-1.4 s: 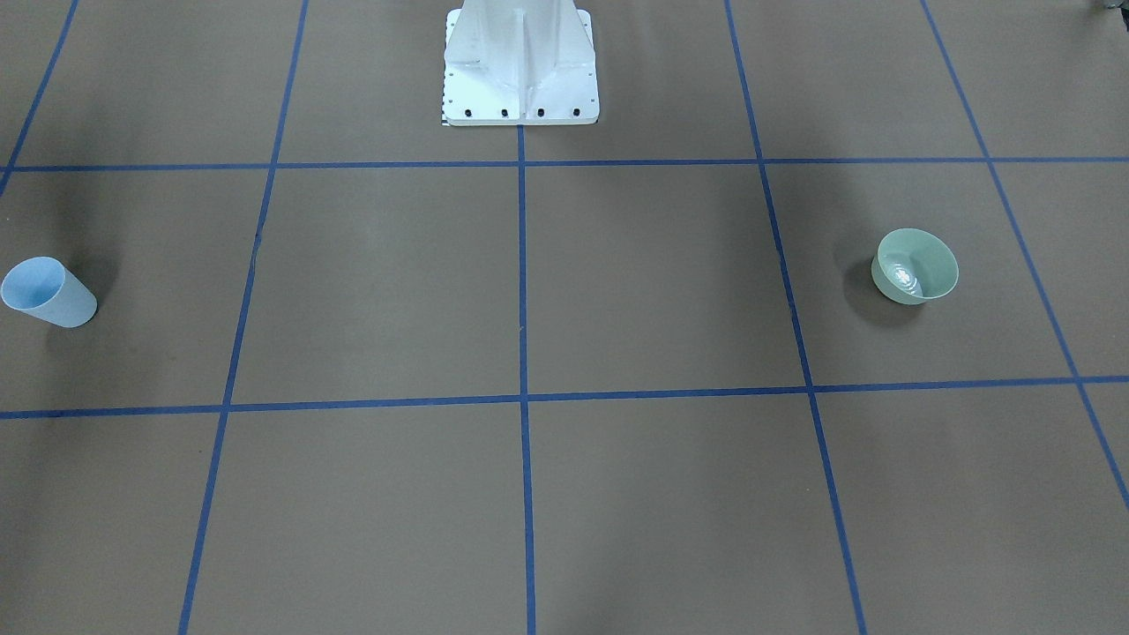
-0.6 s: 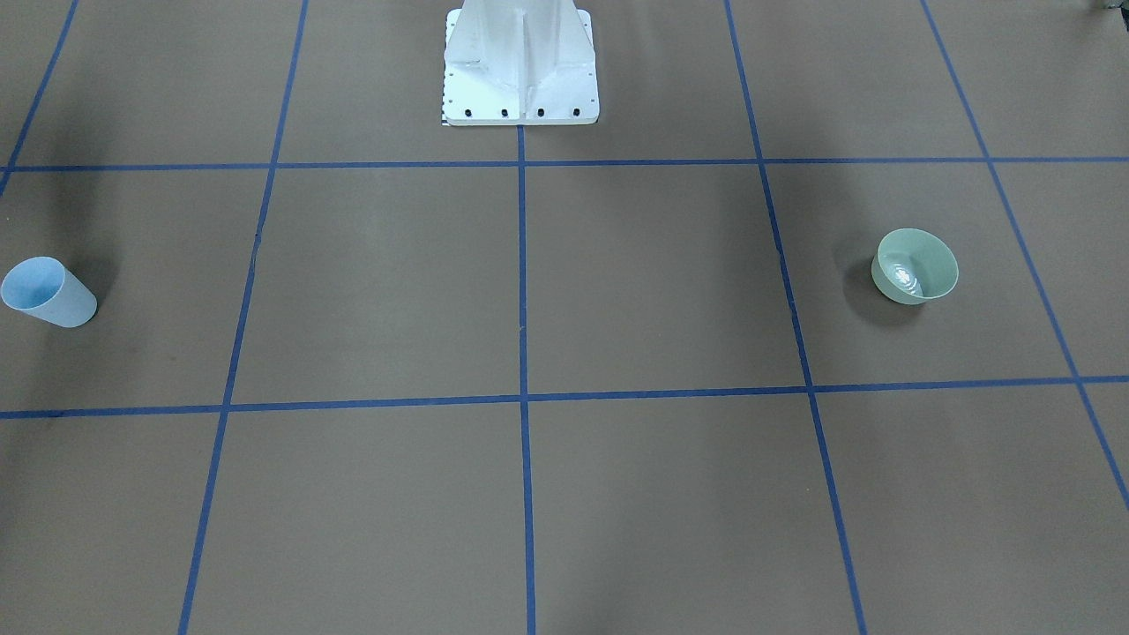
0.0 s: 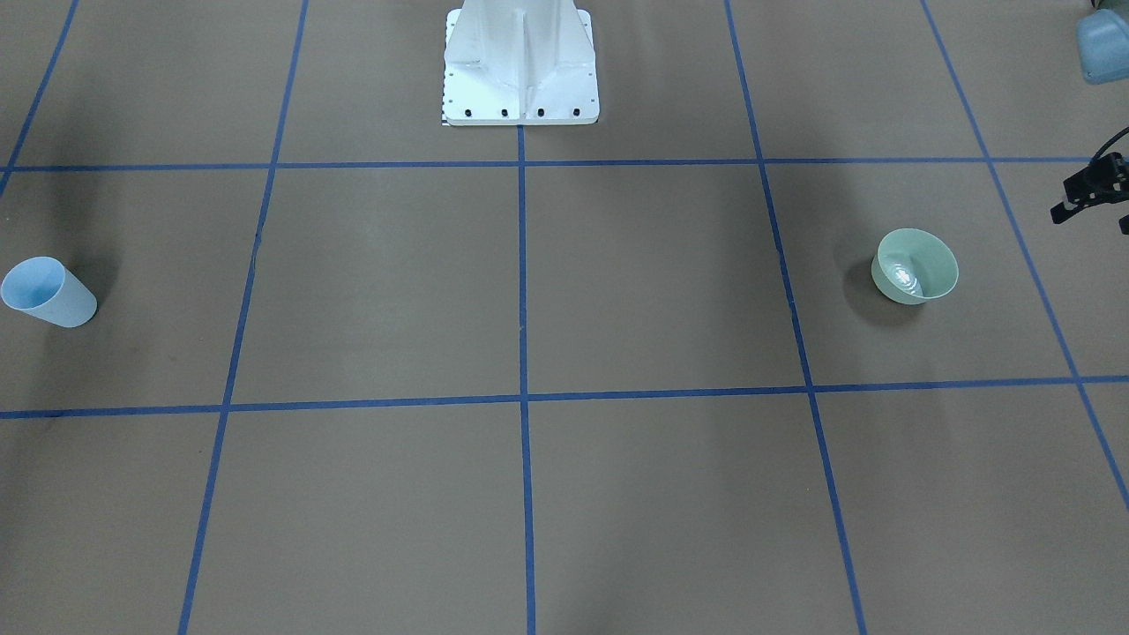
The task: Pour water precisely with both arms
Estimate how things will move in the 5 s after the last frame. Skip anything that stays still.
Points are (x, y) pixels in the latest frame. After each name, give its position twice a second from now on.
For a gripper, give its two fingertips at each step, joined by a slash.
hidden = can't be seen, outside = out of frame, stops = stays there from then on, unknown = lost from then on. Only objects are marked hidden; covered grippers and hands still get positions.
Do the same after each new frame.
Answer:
pale green bowl: (914, 266) (914, 266) (914, 266) (914, 266) (908, 266) (867, 274) (753, 278) (608, 280) (523, 281) stops
robot's left gripper: (1125, 227)/(1062, 217) (1055, 263)/(998, 253) (1002, 273)/(950, 262) (965, 276)/(928, 267) (934, 276)/(932, 276) (899, 284)/(897, 284) (797, 280)/(796, 280) (633, 277)/(631, 276) (550, 283)/(549, 283) stops

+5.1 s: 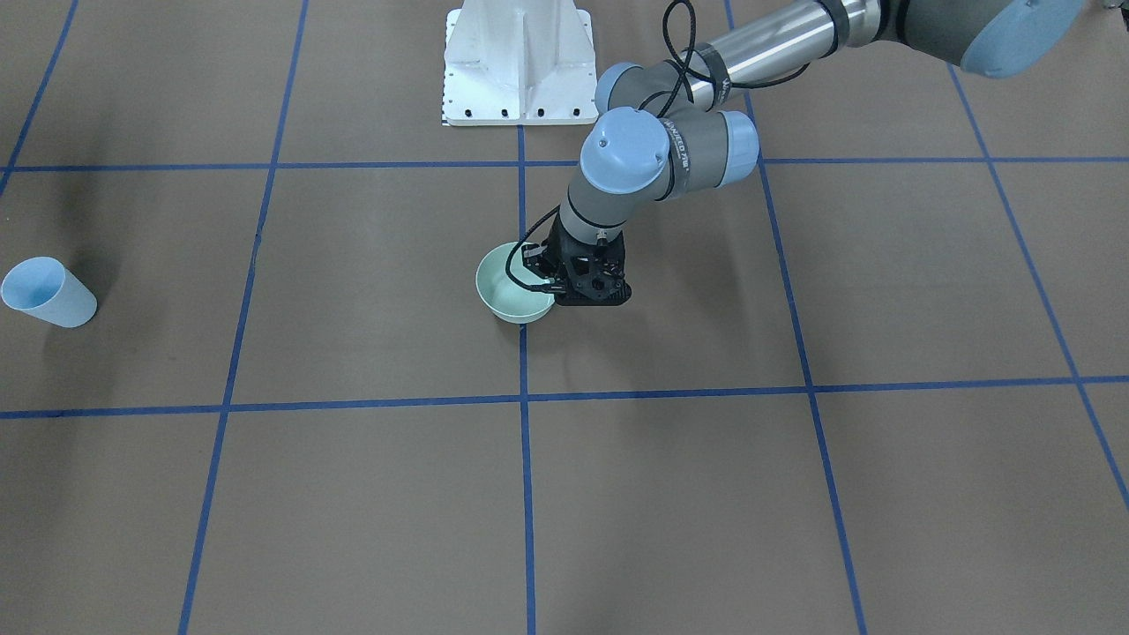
robot's left gripper: (555, 284)/(553, 284) (572, 278)/(560, 278) (593, 271)/(535, 269) stops
robot's right gripper: outside outside outside outside outside (14, 223)/outside (44, 233)/outside (56, 243)/outside (67, 255)/(5, 293) (73, 262)/(11, 300) (89, 271)/(30, 309)

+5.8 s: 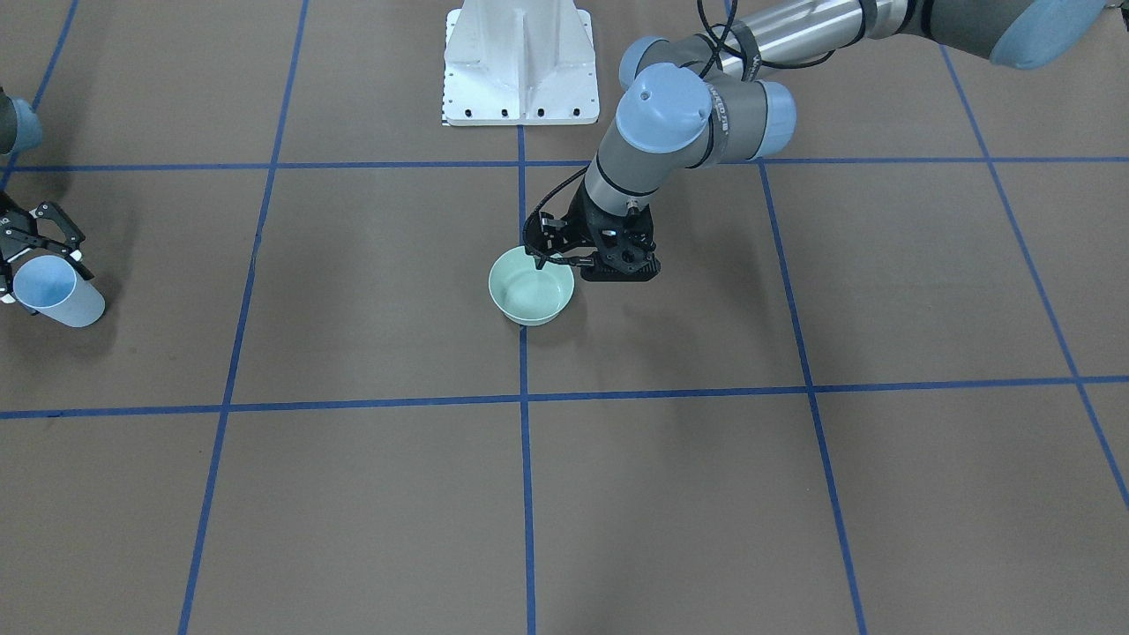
light blue cup: (58, 291) (138, 297) (217, 302) (298, 289) (380, 270) (462, 251) (488, 247) (483, 247) stops
robot's left gripper: (599, 265)/(540, 264) (611, 269)/(552, 268) (679, 290)/(619, 291) (755, 311)/(696, 310) (801, 319)/(742, 316) (804, 319)/(745, 316) stops
robot's right gripper: (92, 280)/(45, 311) (135, 291)/(87, 321) (223, 302)/(170, 331) (402, 250)/(354, 271) (489, 229)/(449, 245) (507, 238)/(472, 252) (500, 242)/(472, 256) (498, 244)/(477, 258) (488, 238)/(471, 254) (482, 234)/(466, 250) (482, 230)/(467, 247)

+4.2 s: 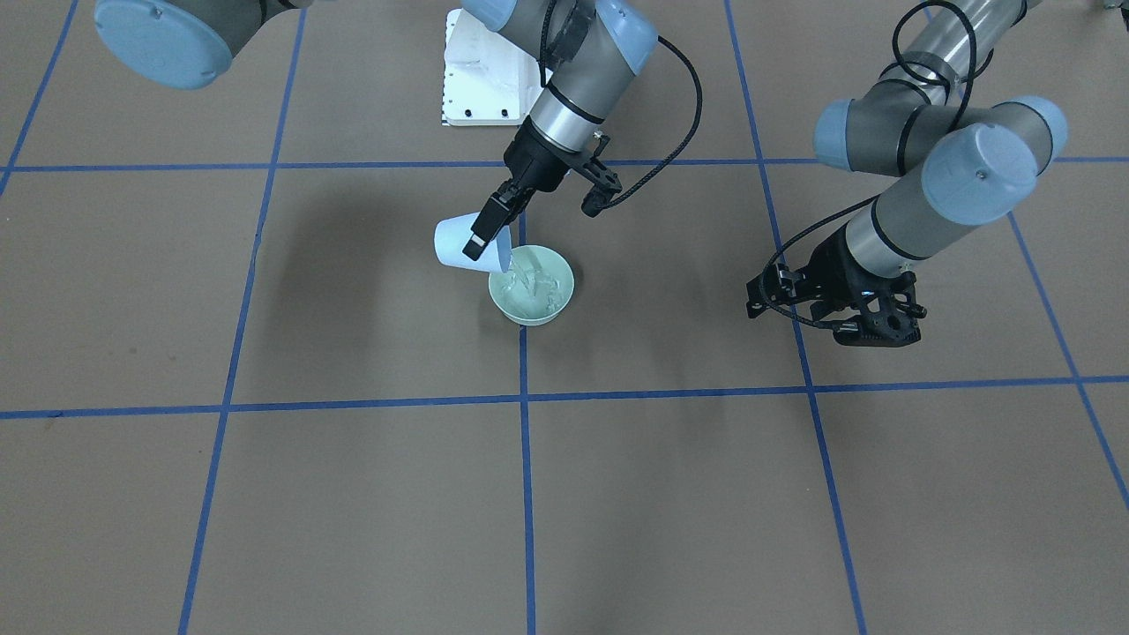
light blue cup: (473, 243) (478, 242) (483, 241) (467, 234) (415, 229) (341, 239) (267, 249) (187, 263) (106, 279) (72, 288) (71, 291)
robot's right gripper: (486, 237)/(469, 253) (481, 231)/(466, 247) (487, 232)/(471, 247) (490, 233)/(464, 245) (446, 230)/(401, 240) (367, 238)/(316, 249) (244, 262)/(191, 277) (142, 273)/(92, 292) (102, 281)/(53, 300) (103, 289)/(54, 308) (109, 282)/(45, 306)

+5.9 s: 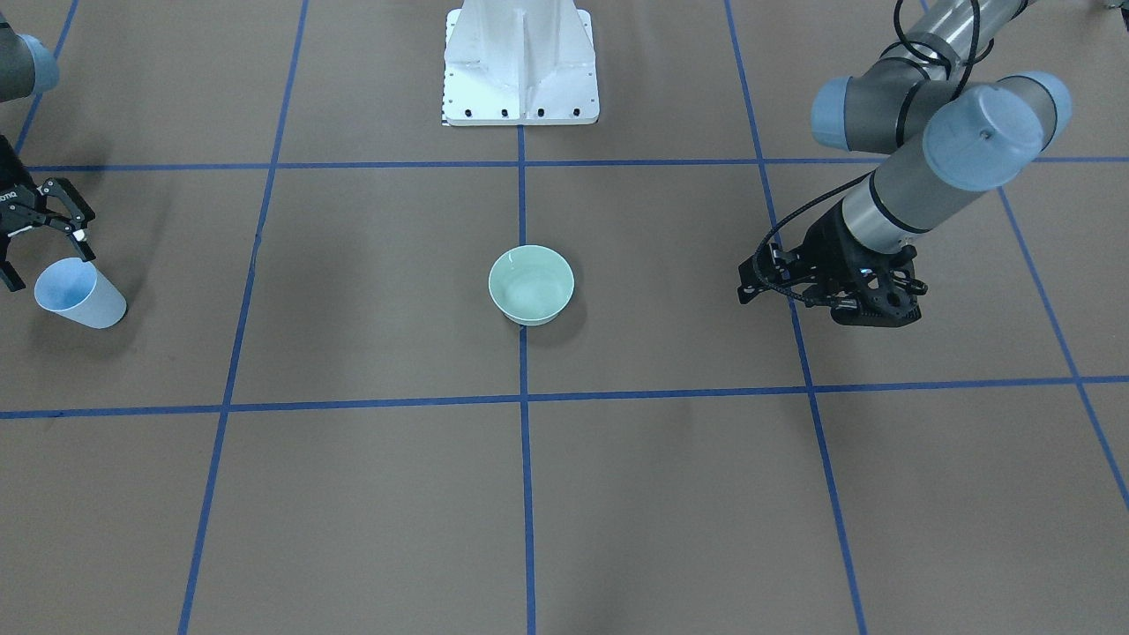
pale green bowl: (531, 286) (531, 286) (531, 286) (529, 286) (524, 287) (519, 287) (617, 278) (721, 268) (825, 257) (915, 272) (945, 280)
robot's left gripper: (802, 302)/(743, 298) (791, 294)/(732, 294) (680, 275)/(621, 277) (602, 279)/(544, 280) (573, 281)/(540, 282) (559, 283)/(558, 283) (591, 283)/(590, 283) (734, 267)/(732, 267) (854, 255)/(853, 255) (959, 269)/(958, 269) (987, 278)/(986, 278)
robot's right gripper: (90, 262)/(25, 289) (49, 268)/outside outside outside outside outside outside stops

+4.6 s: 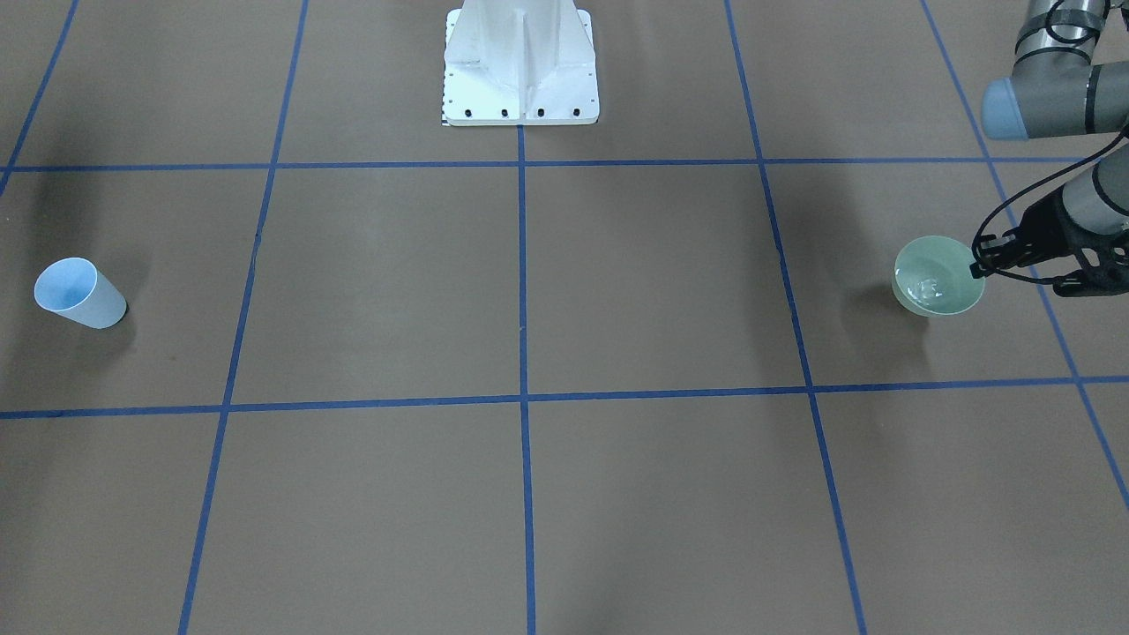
robot's left gripper: (976, 274)/(975, 274) (985, 278)/(984, 278) (982, 280)/(978, 280) (1002, 278)/(957, 275) (1065, 273)/(1010, 264) outside/(1080, 262) outside outside outside outside outside

